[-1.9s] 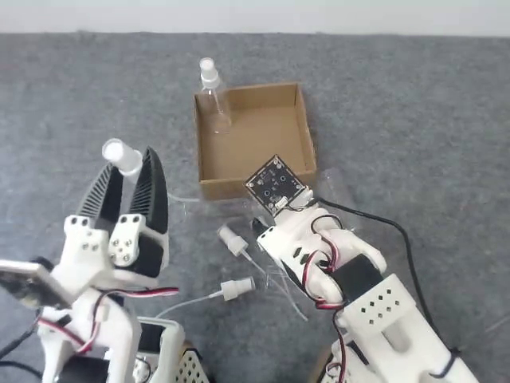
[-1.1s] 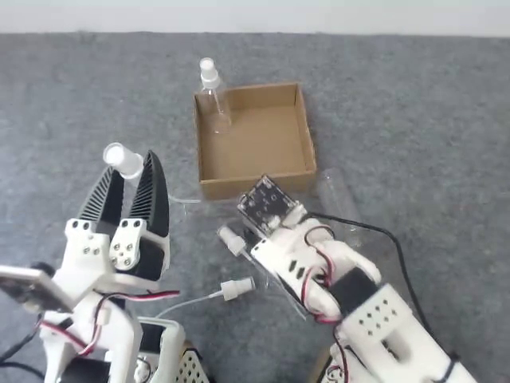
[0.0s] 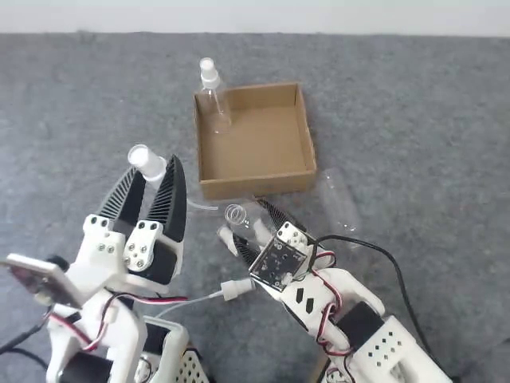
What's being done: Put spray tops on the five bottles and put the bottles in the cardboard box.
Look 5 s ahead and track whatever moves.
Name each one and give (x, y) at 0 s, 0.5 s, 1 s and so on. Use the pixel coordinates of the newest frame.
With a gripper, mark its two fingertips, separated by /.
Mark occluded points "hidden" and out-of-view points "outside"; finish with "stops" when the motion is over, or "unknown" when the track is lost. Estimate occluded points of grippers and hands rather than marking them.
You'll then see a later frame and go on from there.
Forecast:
white spray top: (151, 165) (139, 164) (140, 164) (144, 165) (149, 166) (155, 169) (164, 176) (166, 177) (181, 181) (200, 185) (217, 189)
clear plastic bottle: (255, 223) (255, 223) (255, 223) (253, 226) (248, 232) (246, 234) (246, 231) (246, 231) (249, 228) (253, 225) (256, 223)
left gripper: (134, 166)/(175, 155) (123, 166)/(165, 153) (124, 165)/(165, 152) (127, 165)/(168, 153) (132, 167)/(173, 155) (139, 169)/(180, 159) (147, 174)/(190, 166) (148, 175)/(191, 167) (165, 176)/(204, 171) (185, 177)/(221, 177) (204, 178)/(236, 182)
right gripper: (232, 232)/(257, 199) (232, 232)/(257, 199) (232, 232)/(257, 199) (230, 235)/(255, 202) (225, 241)/(250, 207) (223, 243)/(246, 209) (223, 240)/(246, 206) (223, 239)/(246, 205) (226, 237)/(249, 203) (229, 235)/(253, 200) (232, 233)/(257, 198)

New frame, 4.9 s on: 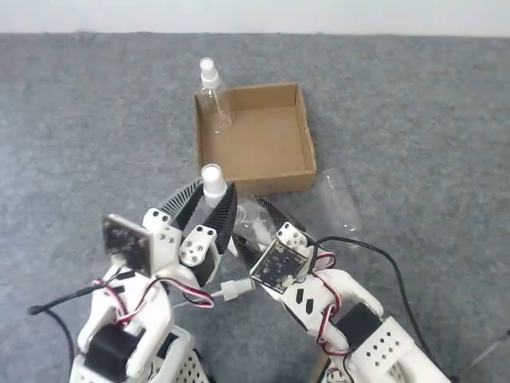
white spray top: (215, 188) (224, 189) (228, 194) (229, 205) (229, 208) (228, 205) (228, 204) (228, 204) (228, 205) (227, 207) (227, 210)
left gripper: (202, 178)/(234, 181) (212, 179)/(242, 184) (219, 181)/(248, 188) (224, 184)/(252, 194) (220, 182)/(245, 192) (210, 178)/(231, 184) (204, 176)/(228, 182) (201, 177)/(234, 183) (198, 177)/(239, 185) (202, 179)/(241, 187) (211, 182)/(240, 190)
right gripper: (232, 233)/(257, 198) (234, 234)/(258, 198) (235, 234)/(259, 198) (236, 234)/(259, 197) (236, 232)/(261, 197) (237, 229)/(264, 196) (237, 228)/(265, 195) (237, 227)/(265, 193) (236, 227)/(265, 191) (235, 229)/(263, 192) (234, 233)/(259, 195)

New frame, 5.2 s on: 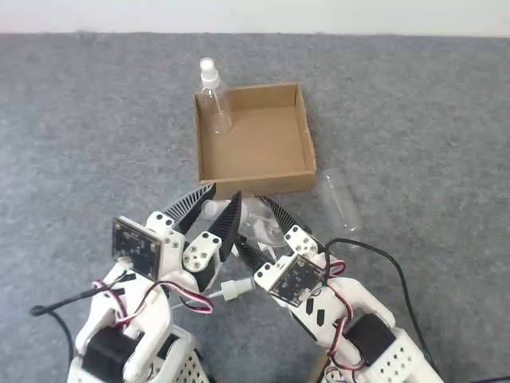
white spray top: (226, 211) (226, 215) (228, 220) (228, 224) (226, 222) (232, 212) (247, 206) (266, 210) (269, 217) stops
clear plastic bottle: (258, 224) (257, 224) (256, 227) (255, 228) (255, 228) (262, 224) (264, 222) (263, 219) (260, 215) (259, 215) (259, 210)
left gripper: (215, 183)/(240, 191) (217, 183)/(242, 191) (226, 186)/(250, 196) (227, 191)/(263, 209) (194, 183)/(237, 196) (144, 169)/(190, 167) (172, 172)/(215, 176) (214, 179)/(255, 194) (204, 179)/(246, 189) (166, 171)/(207, 174) (133, 171)/(173, 167)
right gripper: (233, 235)/(258, 196) (234, 238)/(258, 199) (233, 240)/(256, 202) (232, 241)/(255, 203) (231, 240)/(255, 203) (235, 229)/(261, 196) (237, 226)/(267, 193) (238, 226)/(271, 192) (238, 223)/(270, 194) (237, 222)/(269, 194) (237, 218)/(270, 189)

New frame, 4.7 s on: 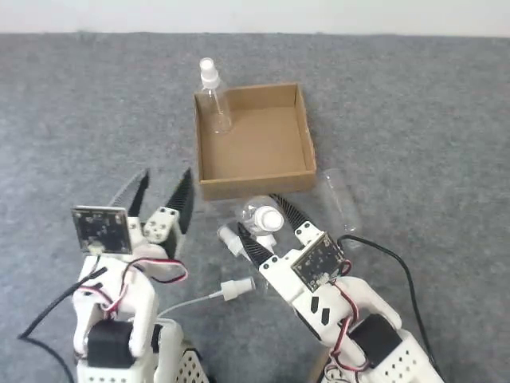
white spray top: (269, 218) (270, 212) (271, 205) (254, 167) (223, 122) (212, 105) (211, 98) (213, 96) (214, 93) (214, 93) (210, 95)
clear plastic bottle: (259, 215) (258, 208) (258, 201) (246, 172) (227, 142) (218, 133) (216, 129) stops
left gripper: (148, 168)/(190, 167) (123, 174)/(162, 167) (97, 181)/(135, 167) (93, 183)/(130, 168) stops
right gripper: (237, 222)/(269, 194) (237, 215)/(270, 186) (236, 208)/(270, 178) (224, 177)/(259, 148) (206, 143)/(239, 119) (199, 133)/(231, 114) (198, 130)/(230, 113) (200, 131)/(232, 114) stops

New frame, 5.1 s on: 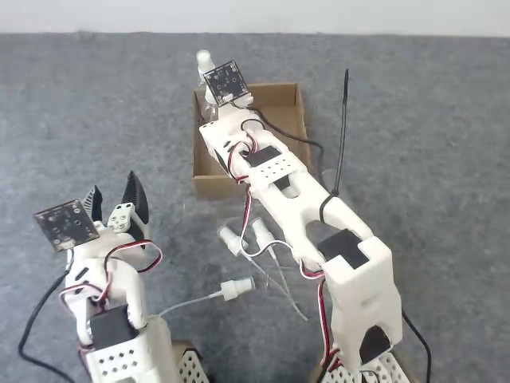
right gripper: (202, 132)/(233, 115) (193, 125)/(235, 114) (193, 129)/(240, 114) (195, 141)/(245, 119) (197, 151)/(249, 127) (204, 162)/(257, 140) (218, 179)/(271, 152) (255, 205)/(305, 175) (290, 199)/(342, 178) (305, 199)/(357, 182) (313, 198)/(364, 185)

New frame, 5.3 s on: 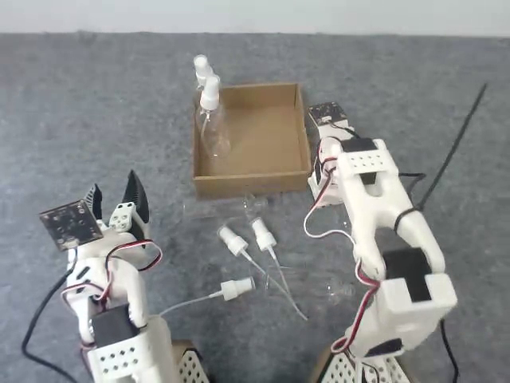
clear plastic bottle: (352, 203) hidden hidden (369, 215) (371, 219) (373, 223) (367, 214) (362, 209) stops
right gripper: (320, 198)/(369, 188) (331, 199)/(379, 190) (346, 197)/(383, 209) (360, 194)/(387, 229) (363, 197)/(388, 235) (363, 201)/(388, 239) (363, 191)/(400, 241) (351, 199)/(393, 242) (351, 208)/(395, 223) (351, 217)/(397, 204) (351, 223)/(398, 193)

